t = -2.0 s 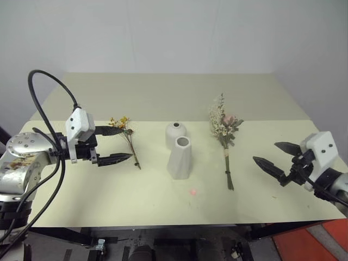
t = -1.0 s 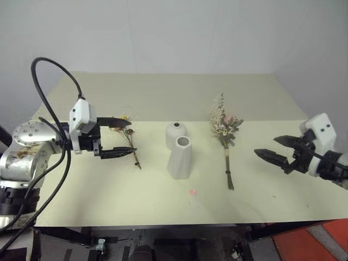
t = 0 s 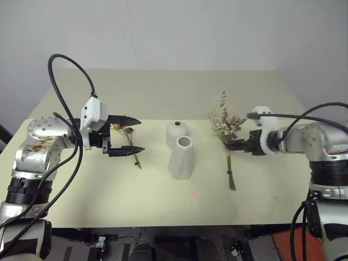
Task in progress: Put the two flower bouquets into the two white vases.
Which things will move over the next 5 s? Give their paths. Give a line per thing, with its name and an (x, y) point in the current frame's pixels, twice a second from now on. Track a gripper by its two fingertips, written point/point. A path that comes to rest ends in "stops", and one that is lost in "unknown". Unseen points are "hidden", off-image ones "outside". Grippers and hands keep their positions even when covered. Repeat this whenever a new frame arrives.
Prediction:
large bouquet with pink roses: (226, 134) (230, 115) (235, 93) (228, 48) (208, 33) (195, 39) (189, 44) (191, 45) (192, 49) (186, 58) (178, 74)
left gripper: (142, 123)/(145, 149) (140, 125)/(145, 151) (139, 126)/(144, 152) (136, 127)/(142, 151) stops
right gripper: (228, 142)/(225, 146) (228, 135)/(224, 138) (231, 121)/(227, 123) (214, 78)/(209, 80) (189, 66)/(184, 68) (177, 76)/(172, 79) (173, 82)/(168, 85) (175, 83)/(170, 85) (177, 86)/(172, 89) (175, 95)/(170, 97) (174, 110)/(167, 113)

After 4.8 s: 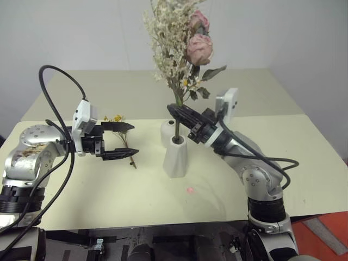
large bouquet with pink roses: (179, 66) (176, 84) (175, 95) (176, 96) (177, 96) (180, 96) stops
small yellow and orange bouquet: (123, 136) (123, 136) (123, 136) (121, 135) (120, 133) (125, 111) (149, 70) (172, 55) (182, 63) (186, 67) (186, 61)
left gripper: (135, 127)/(139, 151) (134, 127)/(139, 151) (120, 127)/(132, 142) (117, 130)/(127, 140) (115, 133)/(122, 138) (121, 118)/(126, 120) (147, 84)/(151, 86) (171, 70)/(174, 72) (177, 82)/(181, 84) (180, 86)/(183, 88) (179, 80)/(182, 82)
right gripper: (172, 104)/(167, 107) (178, 117)/(166, 122) (207, 125)/(193, 141) (216, 122)/(203, 139) (224, 119)/(213, 138) (232, 118)/(221, 135) (239, 119)/(230, 133) (247, 120)/(237, 134) (249, 121)/(237, 135) stops

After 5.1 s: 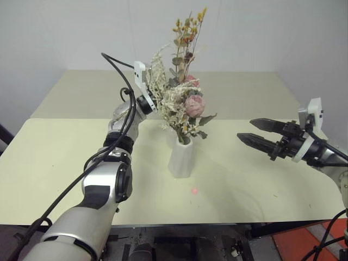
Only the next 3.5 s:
small yellow and orange bouquet: (186, 59) (188, 65) (188, 70) (189, 73) (190, 73) (189, 93) (189, 100) (188, 102)
left gripper: (179, 79)/(182, 81) (181, 82)/(184, 84) (182, 87)/(185, 89) (183, 89)/(186, 92) (184, 90)/(187, 92) (178, 91)/(190, 105) (153, 105)/(164, 122) (129, 121)/(136, 139)
right gripper: (250, 121)/(237, 135) (252, 121)/(239, 134) (252, 121)/(239, 134) (251, 121)/(238, 134) (251, 121)/(238, 134) (252, 122)/(239, 134) (251, 125)/(239, 136) (253, 128)/(241, 139)

